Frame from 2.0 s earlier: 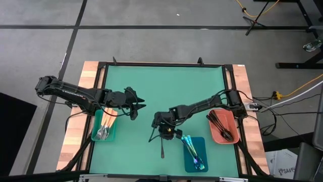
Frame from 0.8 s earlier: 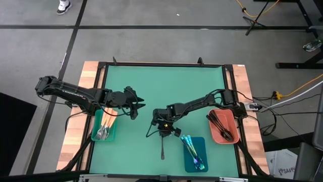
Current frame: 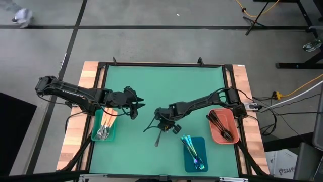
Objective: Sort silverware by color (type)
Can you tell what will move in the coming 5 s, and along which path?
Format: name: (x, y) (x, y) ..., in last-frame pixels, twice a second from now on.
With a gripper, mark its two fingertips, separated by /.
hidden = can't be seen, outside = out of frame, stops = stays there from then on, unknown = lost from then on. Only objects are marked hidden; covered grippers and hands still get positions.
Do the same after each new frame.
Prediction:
black fork: (161, 132) (162, 131) (163, 130) (164, 129) (165, 127) (171, 118) (167, 114) stops
robot's right gripper: (164, 125)/(162, 123) (166, 126)/(164, 124) (166, 126)/(165, 125) (165, 125)/(165, 125) (169, 121)/(168, 121) (174, 114)/(174, 114) (173, 116)/(173, 116) (166, 111)/(165, 109) (166, 111)/(163, 107) (167, 115)/(165, 113) (173, 116)/(171, 114)

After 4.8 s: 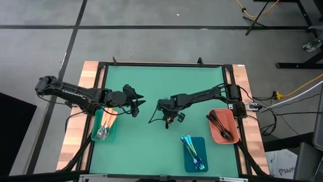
black fork: (167, 114) (169, 114) (172, 115) (172, 115) (175, 116) (182, 113) (190, 110) (201, 112) (211, 118) (214, 123) (215, 125)
robot's left gripper: (144, 97)/(146, 101) (144, 97)/(146, 101) (144, 97)/(146, 101) (144, 97)/(146, 101) (144, 97)/(146, 101) (143, 95)/(145, 100) (131, 92)/(132, 97) (125, 95)/(125, 99) (124, 99)/(124, 103) (127, 100)/(126, 105) (127, 101)/(127, 106)
robot's right gripper: (169, 115)/(167, 114) (173, 117)/(172, 115) (173, 117)/(173, 117) (173, 117)/(173, 117) (174, 117)/(174, 117) (178, 115)/(178, 115) (188, 111)/(188, 111) (200, 111)/(200, 111) (212, 117)/(212, 117) (214, 121)/(214, 121) (215, 124)/(215, 124)

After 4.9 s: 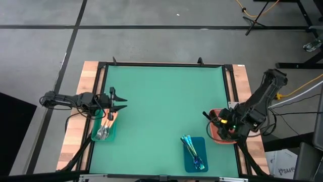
robot's right gripper: (215, 124)/(215, 124) (217, 124)/(217, 124) (217, 127)/(217, 127) (217, 127)/(217, 127) (216, 128)/(218, 126) (214, 128)/(214, 127) (205, 125)/(205, 125) (190, 114)/(190, 114) (186, 101)/(186, 101) (199, 87)/(199, 87) (211, 94)/(211, 94)

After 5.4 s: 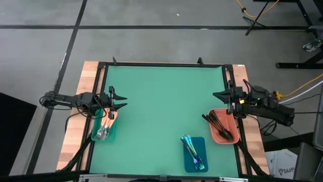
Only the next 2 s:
robot's right gripper: (213, 95)/(213, 95) (204, 98)/(204, 98) stops

